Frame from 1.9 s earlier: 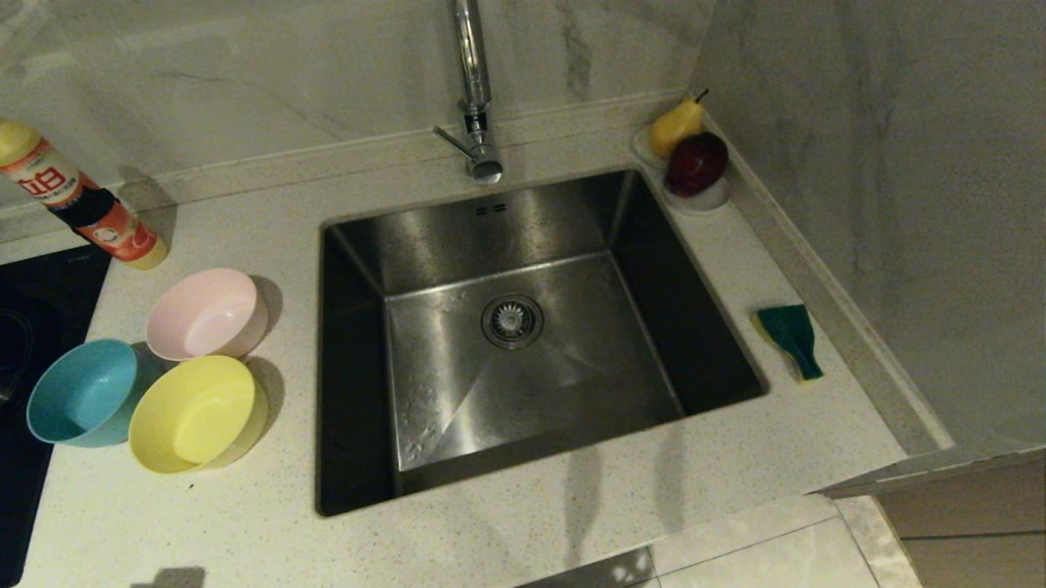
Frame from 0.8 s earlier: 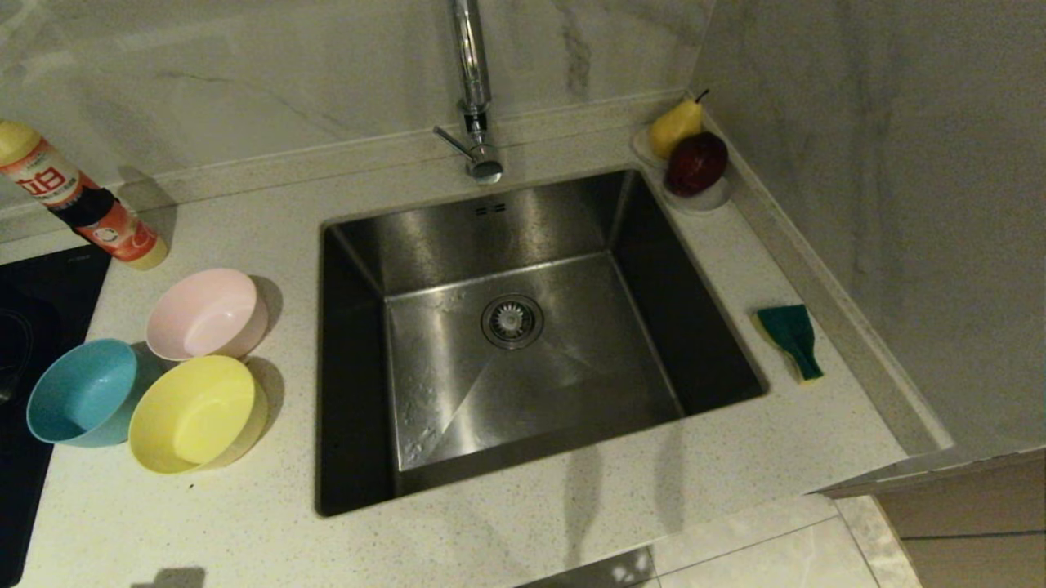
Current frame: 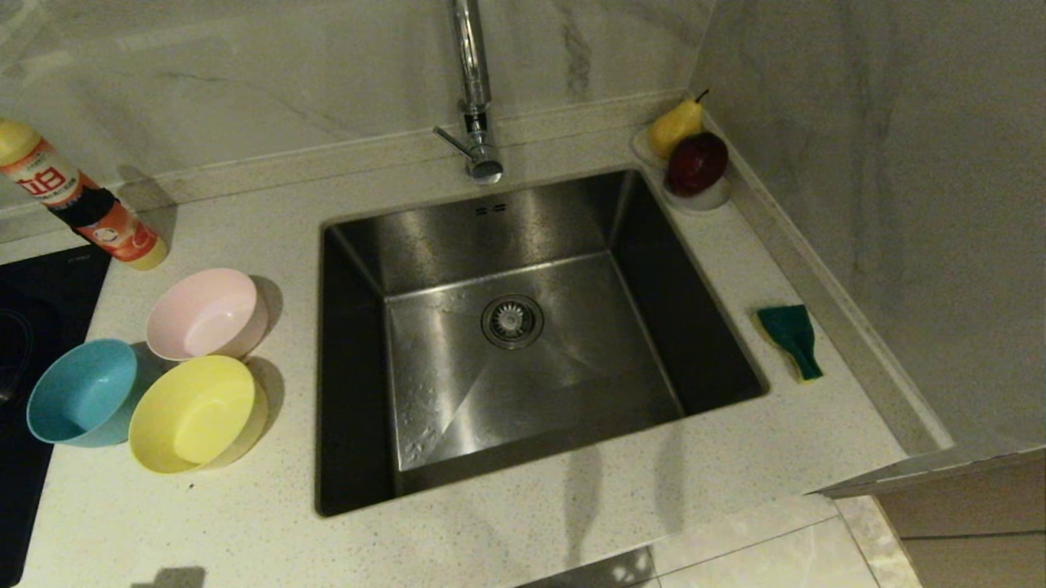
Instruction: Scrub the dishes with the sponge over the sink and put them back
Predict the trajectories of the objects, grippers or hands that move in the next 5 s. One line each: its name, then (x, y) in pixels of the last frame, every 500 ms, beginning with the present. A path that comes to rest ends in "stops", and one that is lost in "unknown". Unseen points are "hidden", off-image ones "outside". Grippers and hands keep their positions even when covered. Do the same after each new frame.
robot's left gripper: outside outside outside outside outside (30, 209) (50, 220) (64, 208) (80, 203) (93, 199) (97, 189)

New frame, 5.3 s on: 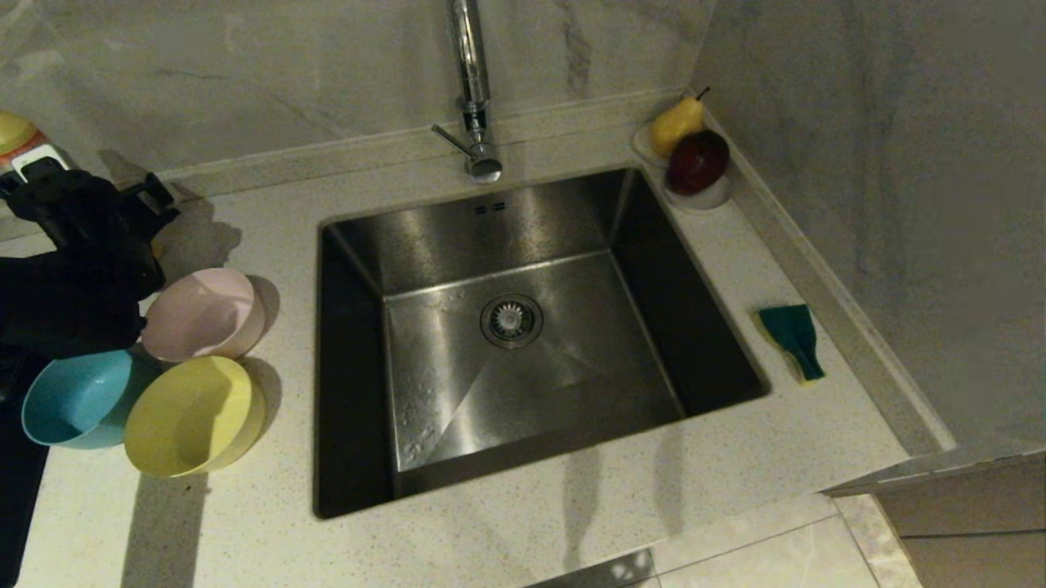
yellow dish soap bottle with orange label: (80, 189) (71, 171) (63, 153) (24, 120) (5, 122) (6, 180) (12, 191) (112, 118) (338, 59) (638, 82) (800, 172)
robot's left gripper: (99, 188) (105, 194) (89, 175) outside outside outside outside (127, 78) (368, 24) (573, 112) (654, 234)

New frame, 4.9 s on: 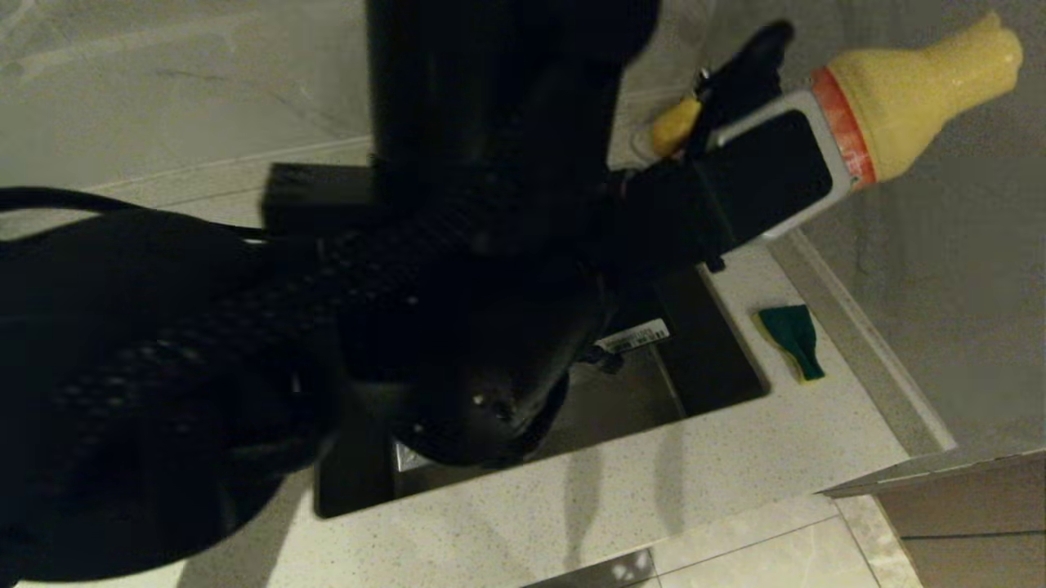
yellow dish soap bottle with orange label: (798, 160) (794, 243) (745, 311) (744, 343) (743, 351) (740, 351) (736, 360) (729, 363) (722, 359) stops
robot's left gripper: (646, 225) (685, 266) (687, 309) (689, 331) (687, 332) (682, 325) (678, 331) (675, 343) (667, 333) (666, 335) (666, 342)

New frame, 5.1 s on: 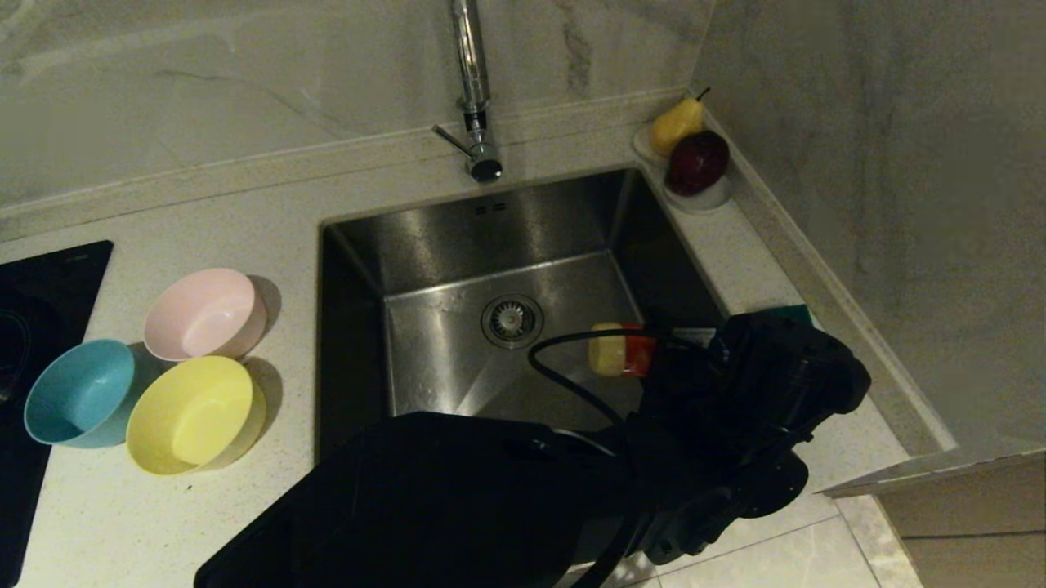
yellow dish soap bottle with orange label: (717, 363) (716, 362) (714, 359) (714, 361) (713, 288) (747, 134) (633, 43) (484, 2) hidden hidden hidden
robot's left gripper: (666, 342) (665, 342) (664, 339) (664, 340) (669, 293) (679, 177) outside outside outside outside outside

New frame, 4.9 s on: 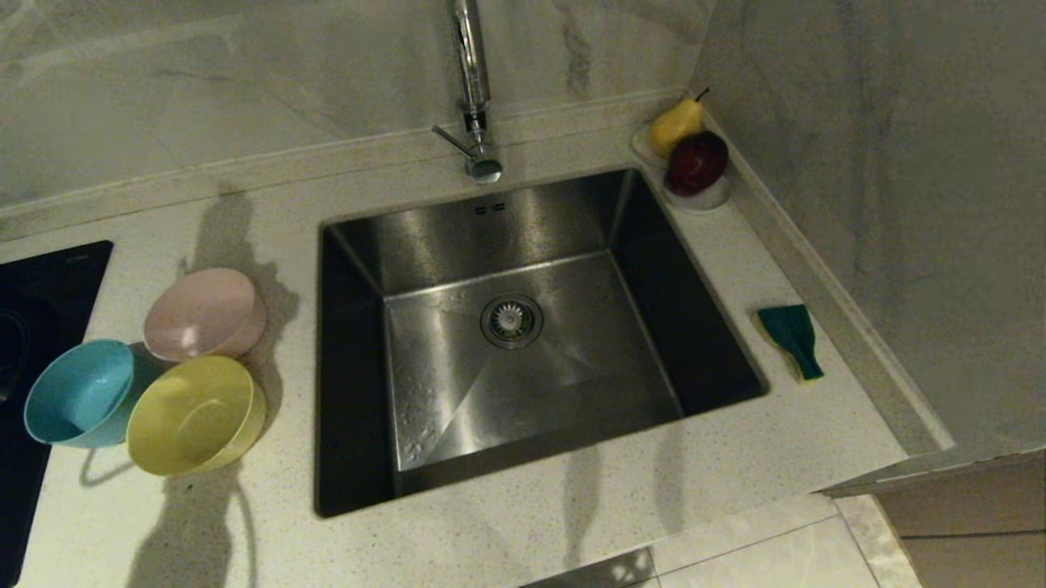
yellow dish soap bottle with orange label: hidden hidden hidden hidden (33, 199) (53, 198) (58, 197) (64, 197) (62, 202) stops
robot's left gripper: outside outside outside outside (15, 208) (49, 217) (50, 212) (64, 211) (67, 213) (26, 179) outside

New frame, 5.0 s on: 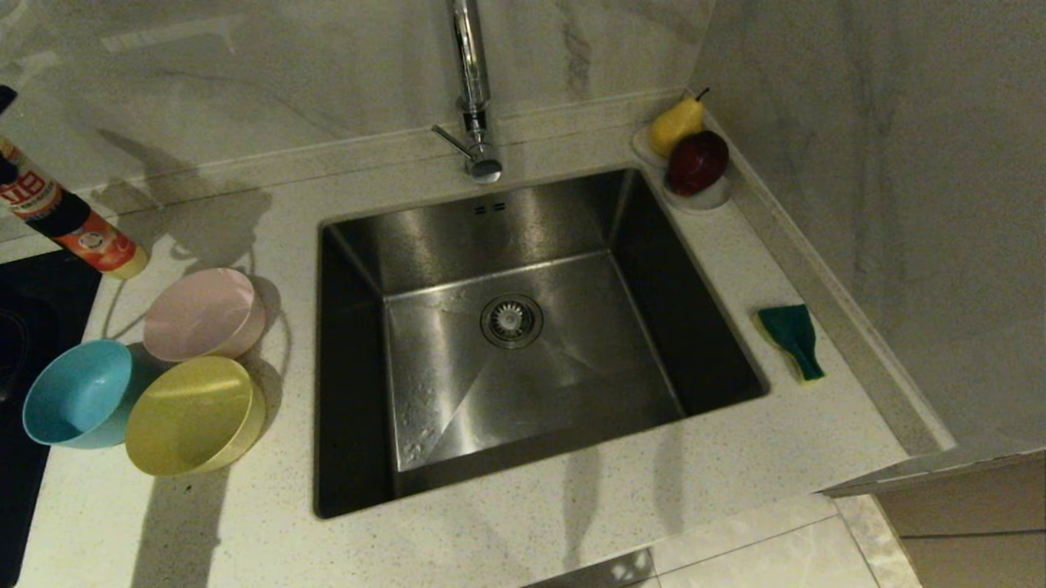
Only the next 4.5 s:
robot's left gripper: outside outside outside outside outside outside outside outside (110, 151) (303, 107)

